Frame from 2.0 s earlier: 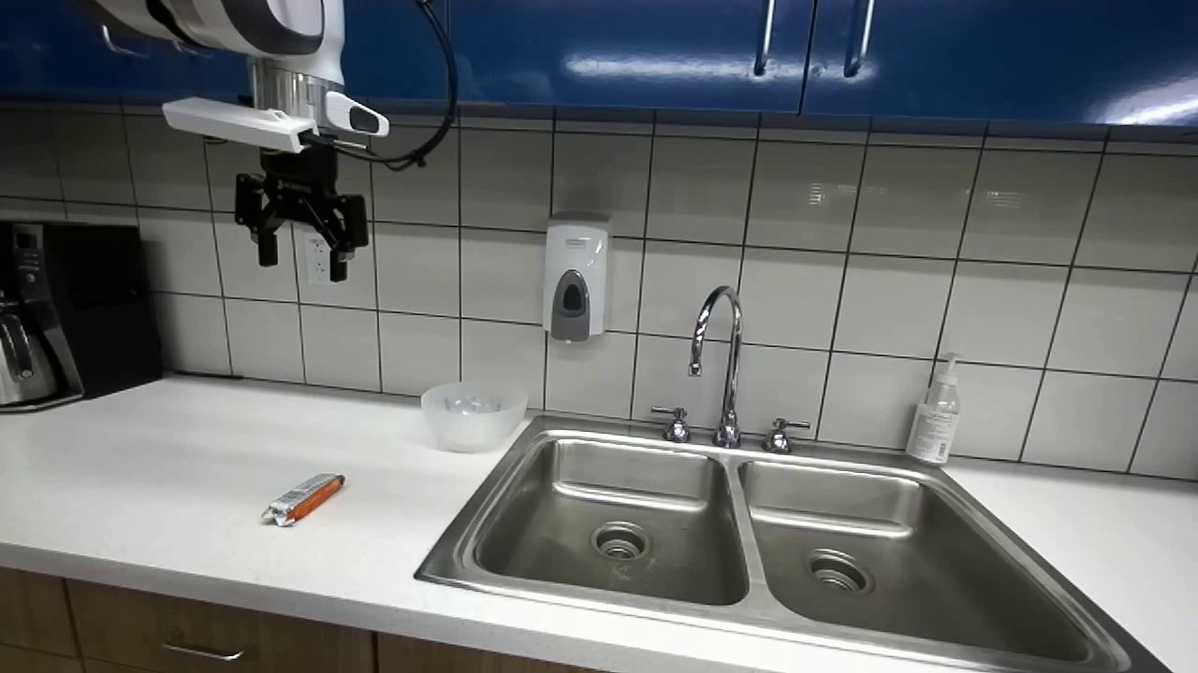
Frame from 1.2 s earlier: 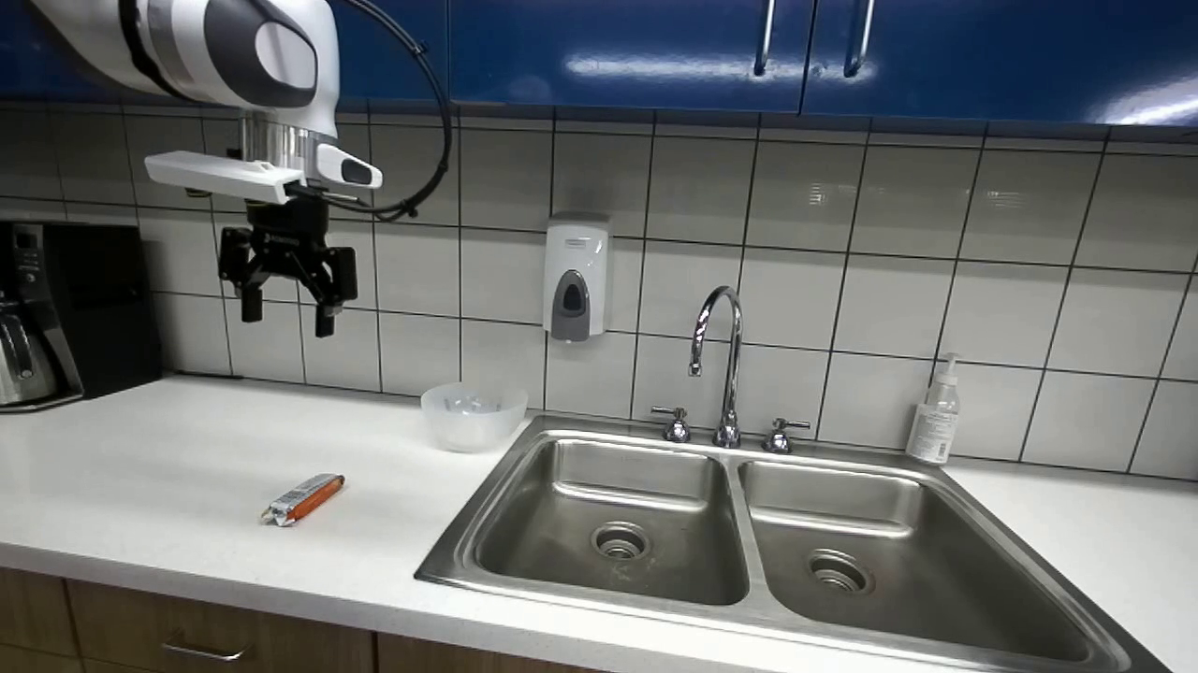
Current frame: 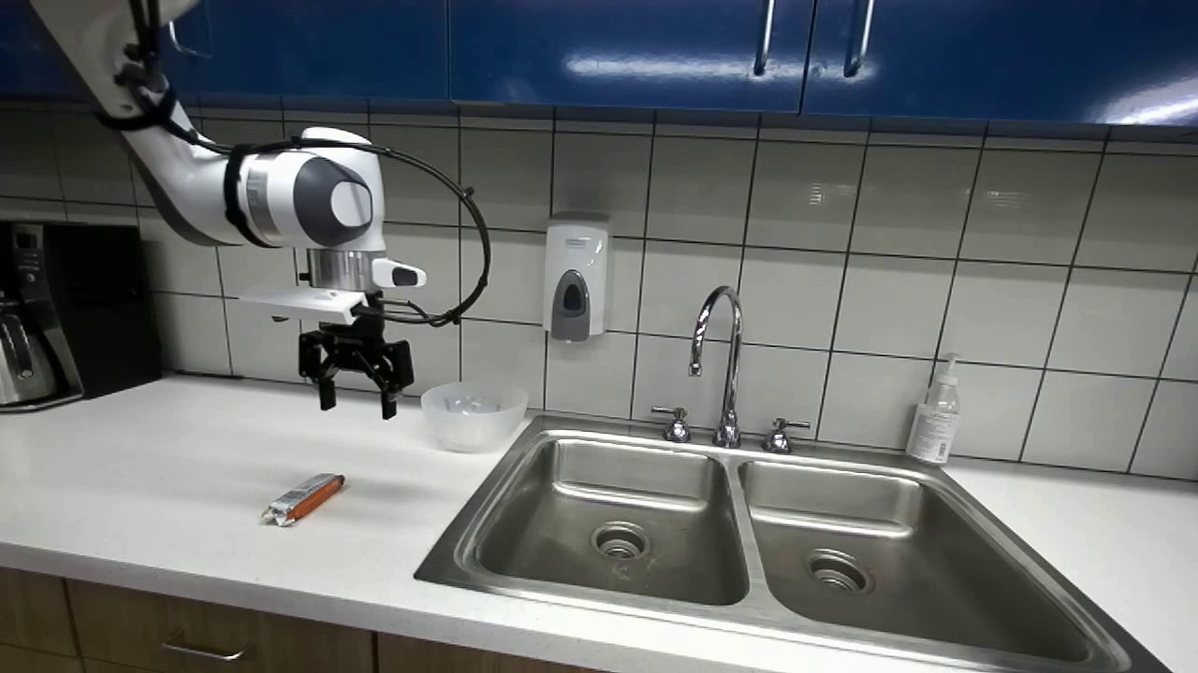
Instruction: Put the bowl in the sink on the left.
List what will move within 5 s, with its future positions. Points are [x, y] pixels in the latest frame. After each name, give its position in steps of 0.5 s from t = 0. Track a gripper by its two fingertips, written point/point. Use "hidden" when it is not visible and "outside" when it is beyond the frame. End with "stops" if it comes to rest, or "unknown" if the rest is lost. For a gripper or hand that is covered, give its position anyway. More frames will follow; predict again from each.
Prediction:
gripper: [388, 416]/[329, 409] [437, 404]/[387, 397] [479, 391]/[436, 385] [502, 399]/[461, 394] [524, 405]/[484, 400] [524, 416]/[485, 411] [520, 417]/[481, 412] [509, 421]/[492, 419] [503, 415]/[501, 415] [502, 411]/[500, 411] [503, 403]/[501, 402]

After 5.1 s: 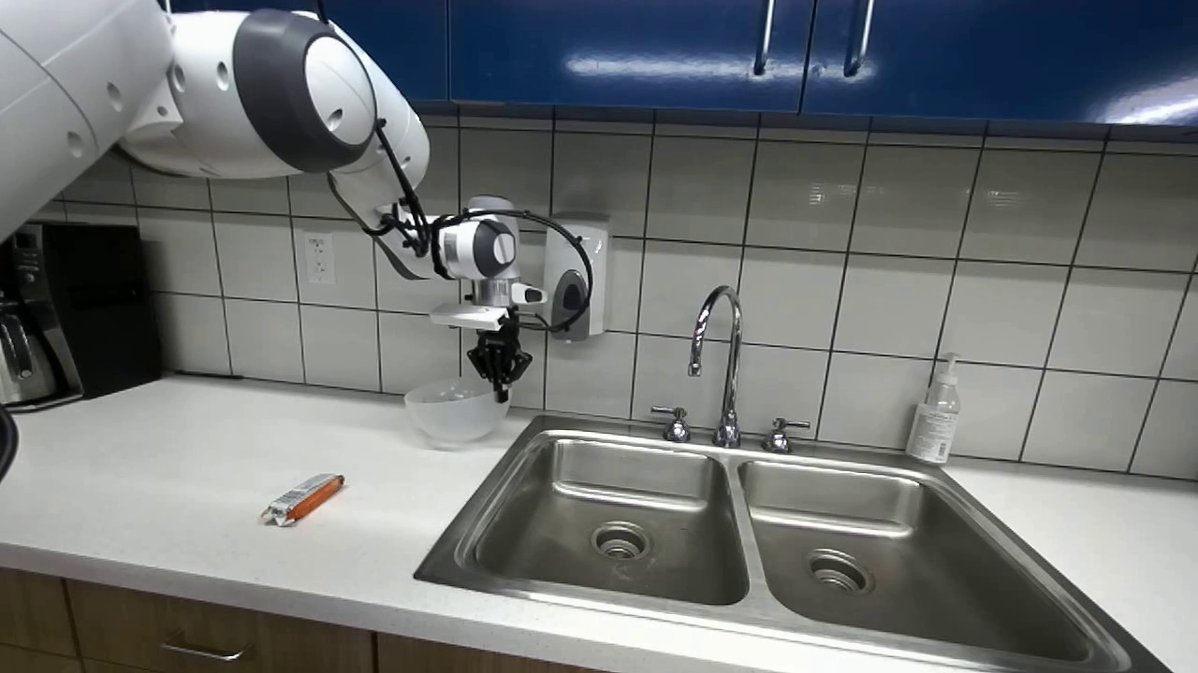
translucent plastic bowl: [457, 409] [444, 409] [425, 409] [442, 415] [482, 421] [523, 430] [563, 444] [591, 460] [602, 482] [610, 506] [618, 529]
gripper: [503, 402]/[501, 402] [493, 404]/[491, 403] [478, 405]/[476, 404] [492, 413]/[490, 412] [532, 419]/[530, 418] [568, 431]/[566, 431] [608, 448]/[606, 447] [634, 465]/[632, 464] [641, 492]/[640, 491] [651, 524]/[649, 523] [656, 550]/[655, 549]

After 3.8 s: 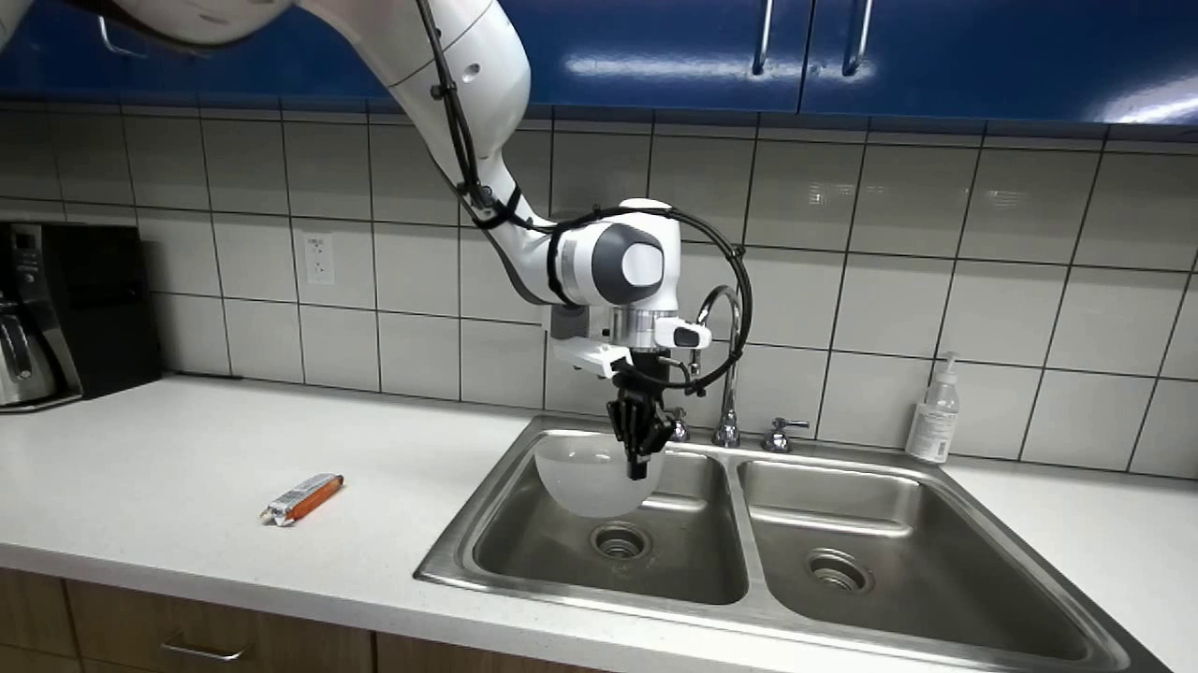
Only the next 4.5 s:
translucent plastic bowl: [599, 473] [607, 496] [615, 520] [622, 539] stops
gripper: [639, 481]/[637, 480] [647, 512]/[645, 511] [655, 542]/[653, 540] [657, 556]/[655, 554] [666, 552]/[648, 538] [665, 527]/[630, 505] [635, 491]/[597, 473] [571, 453]/[528, 440] [493, 443]/[445, 432] [455, 437]/[404, 427]

